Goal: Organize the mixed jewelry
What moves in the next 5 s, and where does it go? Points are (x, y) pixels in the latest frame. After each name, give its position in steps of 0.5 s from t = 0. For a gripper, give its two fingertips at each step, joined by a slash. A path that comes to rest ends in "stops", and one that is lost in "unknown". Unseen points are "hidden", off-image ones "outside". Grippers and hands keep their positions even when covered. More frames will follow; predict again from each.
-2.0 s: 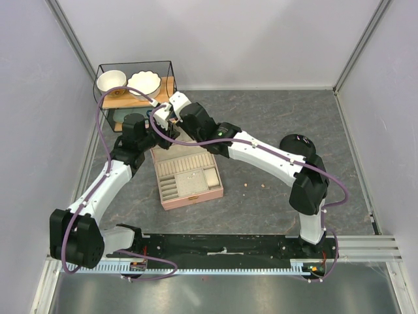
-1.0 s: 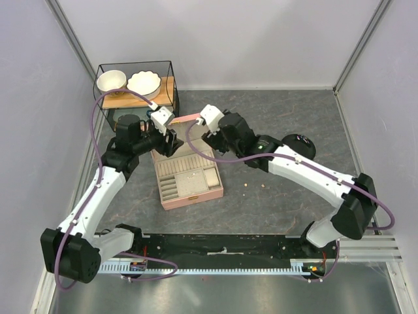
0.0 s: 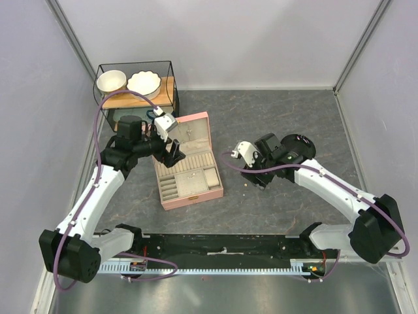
robot's right gripper: (254, 184)/(260, 171) (261, 183)/(265, 176) (266, 188)/(270, 183) (263, 188)/(267, 182) (262, 188)/(266, 182) (263, 187)/(267, 182) (264, 185)/(268, 180) (264, 185)/(268, 180) (265, 184)/(269, 180) stops

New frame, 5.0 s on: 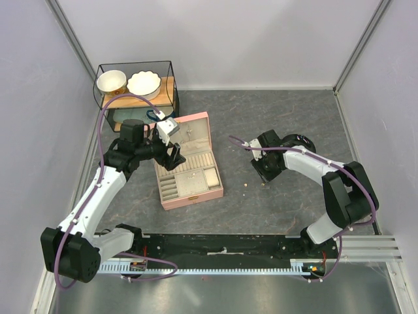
small gold earring: (263, 184) (263, 184) (263, 184) (263, 184) (263, 184) (262, 183) (258, 177) (240, 158) (221, 139) (214, 134) (211, 130)
robot's left gripper: (174, 146)/(185, 159) (174, 145)/(185, 158) (174, 145)/(185, 158) (174, 145)/(185, 158) (174, 145)/(185, 158) (174, 146)/(185, 159) (174, 146)/(185, 159) (184, 144)/(193, 159) (197, 130)/(206, 147) (199, 123)/(210, 142) (202, 121)/(212, 138)
robot's right gripper: (264, 182)/(267, 179) (263, 183)/(266, 181) (263, 183)/(266, 181) (263, 184)/(265, 182) (262, 183)/(264, 182) (262, 183)/(262, 183) (261, 178)/(261, 178) (247, 153)/(247, 153) (222, 136)/(222, 136) (215, 128)/(215, 128) (211, 128)/(211, 128)

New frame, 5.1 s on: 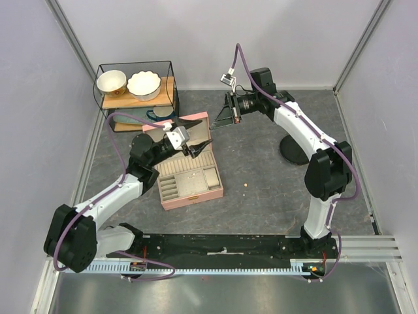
small gold earring: (210, 129) (210, 129) (210, 130) (209, 131) (210, 133) (209, 132) (208, 133) (208, 133) (209, 134) (209, 136) (208, 139)
robot's left gripper: (203, 121)/(213, 138) (204, 122)/(212, 137) (206, 124)/(211, 134) (206, 126)/(211, 134) (206, 128)/(210, 136) (206, 128)/(210, 135) (207, 129)/(210, 135) (208, 130)/(210, 134) (209, 132)/(209, 133) (208, 134)/(208, 135) (207, 136)/(208, 137)
robot's right gripper: (211, 128)/(211, 128) (210, 127)/(210, 127) (210, 128)/(210, 128) (210, 130)/(210, 130) (210, 131)/(210, 131) (209, 131)/(209, 131) (209, 132)/(209, 132) (209, 132)/(209, 132) (209, 133)/(209, 133) (210, 132)/(210, 133) (221, 124)/(220, 124)

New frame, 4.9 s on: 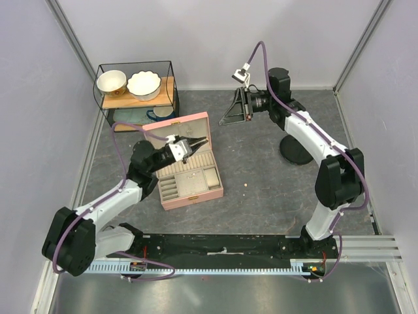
robot's left gripper: (207, 138)/(207, 139) (194, 135)/(194, 136) (186, 169)/(186, 169) (182, 174)/(182, 175) (182, 174)/(182, 175) (186, 177)/(186, 177) (188, 179)/(188, 180) (190, 178)/(190, 179) (191, 179)/(190, 180) (192, 180)/(192, 180) (195, 178)/(194, 179)
robot's right gripper: (219, 124)/(219, 124) (223, 122)/(223, 122) (232, 116)/(233, 117) (237, 119)/(238, 119) (238, 120)/(239, 119) (239, 120)/(240, 120) stops

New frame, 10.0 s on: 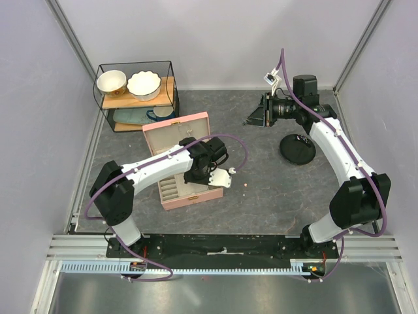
robot's left gripper: (190, 179)/(190, 180) (190, 180)/(190, 180) (190, 180)/(190, 180) (191, 179)/(191, 180) (191, 180)/(191, 180) (191, 178)/(190, 182) (192, 174)/(190, 181) (200, 170)/(199, 178) (192, 141)/(196, 149) (181, 131)/(187, 138) (180, 131)/(186, 138)
robot's right gripper: (243, 123)/(244, 122) (243, 123)/(244, 122) (243, 123)/(244, 122) (243, 123)/(244, 122) (243, 124)/(244, 123) (243, 124)/(244, 123) (243, 124)/(244, 123) (249, 134)/(252, 133) (255, 182)/(259, 175) (248, 189)/(251, 183) (245, 182)/(248, 177)

